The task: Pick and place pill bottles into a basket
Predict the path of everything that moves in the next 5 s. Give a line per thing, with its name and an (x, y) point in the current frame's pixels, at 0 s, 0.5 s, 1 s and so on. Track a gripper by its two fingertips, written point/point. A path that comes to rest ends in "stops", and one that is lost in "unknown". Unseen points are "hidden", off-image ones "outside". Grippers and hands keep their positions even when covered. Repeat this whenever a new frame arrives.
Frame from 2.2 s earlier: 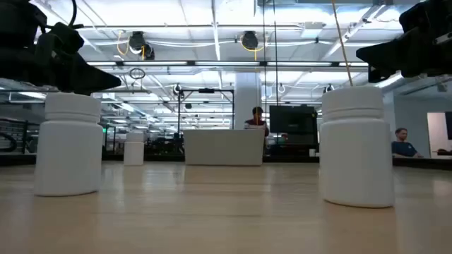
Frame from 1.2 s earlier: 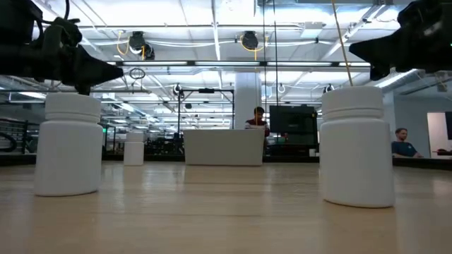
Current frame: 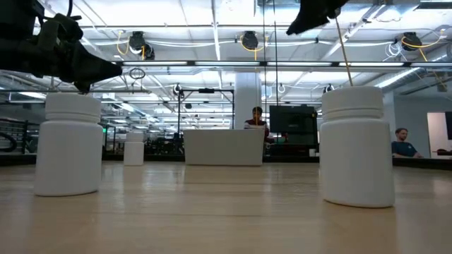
white pill bottle: hidden hidden hidden hidden hidden hidden hidden hidden hidden (296, 123) (270, 102)
robot's left gripper: (122, 73)/(121, 70) (123, 73)/(122, 71) (123, 79)/(123, 78) stops
robot's right gripper: (287, 35)/(295, 34) (311, 87)/(318, 89) (319, 109)/(326, 110) (316, 107)/(324, 110) (329, 120)/(336, 122) (327, 131)/(334, 133) (326, 143)/(332, 144) (324, 142)/(330, 142) (323, 141)/(326, 141) (291, 108)/(295, 110) (268, 90)/(272, 92)

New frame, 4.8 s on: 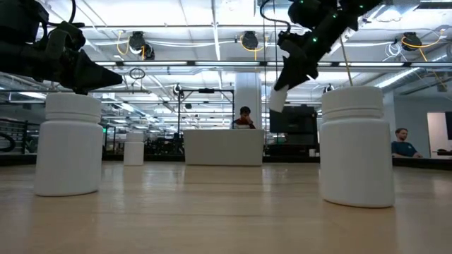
white pill bottle: (278, 97) (257, 109) (255, 118) (257, 127) (261, 132) hidden hidden hidden hidden hidden hidden
white plastic basket: (224, 147) (224, 147) (224, 147) (226, 147) (231, 147) (233, 147) (234, 147) (234, 147) (235, 147) (237, 147) (240, 147)
robot's right gripper: (276, 87)/(280, 89) (256, 98)/(260, 99) (253, 112)/(256, 114) (257, 117)/(261, 119) (261, 125)/(264, 126) (262, 129)/(265, 130) (260, 128)/(263, 129) (260, 128)/(264, 130) (247, 120)/(251, 122) (240, 135)/(244, 137) (240, 151)/(244, 152)

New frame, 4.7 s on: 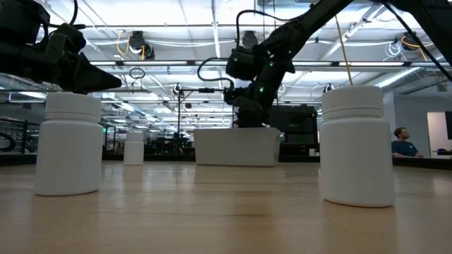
white pill bottle: hidden hidden hidden hidden hidden hidden hidden hidden hidden (200, 73) (197, 55)
robot's left gripper: (122, 85)/(121, 83) (122, 85)/(121, 83) (122, 86)/(121, 84) (121, 86)/(121, 85) (121, 87)/(121, 85) (121, 86)/(121, 85) (121, 87)/(121, 85) (121, 87)/(121, 85) (122, 84)/(122, 82) (125, 47)/(124, 45) (137, 53)/(138, 50)
robot's right gripper: (241, 145)/(245, 146) (240, 147)/(243, 148) (247, 129)/(251, 130) (253, 133)/(257, 134) (250, 138)/(254, 140) (247, 153)/(252, 154) (245, 153)/(248, 155) (238, 137)/(241, 139) (226, 90)/(229, 93) (205, 72)/(208, 76) (200, 54)/(202, 60)

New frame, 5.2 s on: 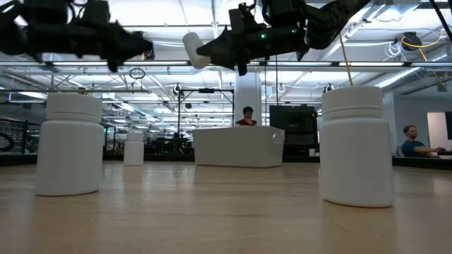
white pill bottle: (196, 50) (200, 52) (200, 47) (199, 41) (199, 41) (199, 41) (199, 42) (198, 45) (195, 51) (194, 61) (215, 83)
robot's left gripper: (155, 45)/(155, 43) (175, 48)/(176, 39) (186, 41)/(186, 28) (188, 35)/(187, 21) (198, 41)/(198, 27) (205, 37)/(204, 23) (205, 34)/(204, 25) (204, 35)/(204, 27) (201, 41)/(200, 34) (200, 55)/(201, 49) (220, 76)/(222, 71)
robot's right gripper: (200, 51)/(202, 56) (203, 54)/(206, 59) (203, 49)/(205, 54) (202, 42)/(204, 47) (202, 42)/(204, 47) (201, 42)/(203, 48) (201, 43)/(203, 49) (201, 46)/(203, 51) (211, 85)/(218, 90) (226, 66)/(232, 69) (239, 26)/(244, 31)

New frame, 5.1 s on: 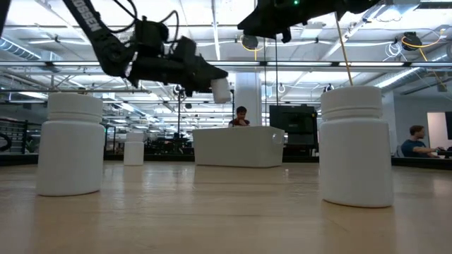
white pill bottle: (220, 87) (224, 111) (225, 128) hidden hidden hidden hidden hidden hidden hidden hidden
robot's left gripper: (226, 80)/(228, 75) (233, 108)/(235, 104) (231, 124)/(235, 122) (231, 128)/(235, 127) (232, 130)/(236, 129) (232, 133)/(236, 131) (235, 126)/(239, 124) (242, 85)/(244, 81) (198, 47)/(198, 44) (151, 66)/(151, 61) (133, 99)/(132, 98)
robot's right gripper: (239, 28)/(244, 33) (238, 29)/(243, 34) (237, 27)/(242, 32) (237, 27)/(242, 32) (237, 27)/(242, 32) (237, 27)/(242, 32) (237, 27)/(242, 32) (239, 26)/(243, 31) outside/(272, 2) stops

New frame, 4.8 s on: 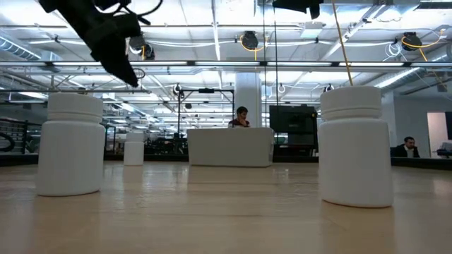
white pill bottle: (134, 149) (134, 149) (134, 149) (134, 149) (136, 151) (138, 157) (120, 157) (105, 157) (104, 157) (119, 157) (142, 157)
robot's left gripper: (138, 87)/(137, 83) (132, 115)/(132, 114) (133, 130)/(132, 130) (136, 129)/(136, 129) (137, 133)/(137, 132) (133, 138)/(133, 137) (115, 141)/(105, 139) (101, 141)/(84, 141) (106, 138)/(84, 141) (119, 140)/(95, 145) (148, 146)/(127, 154)

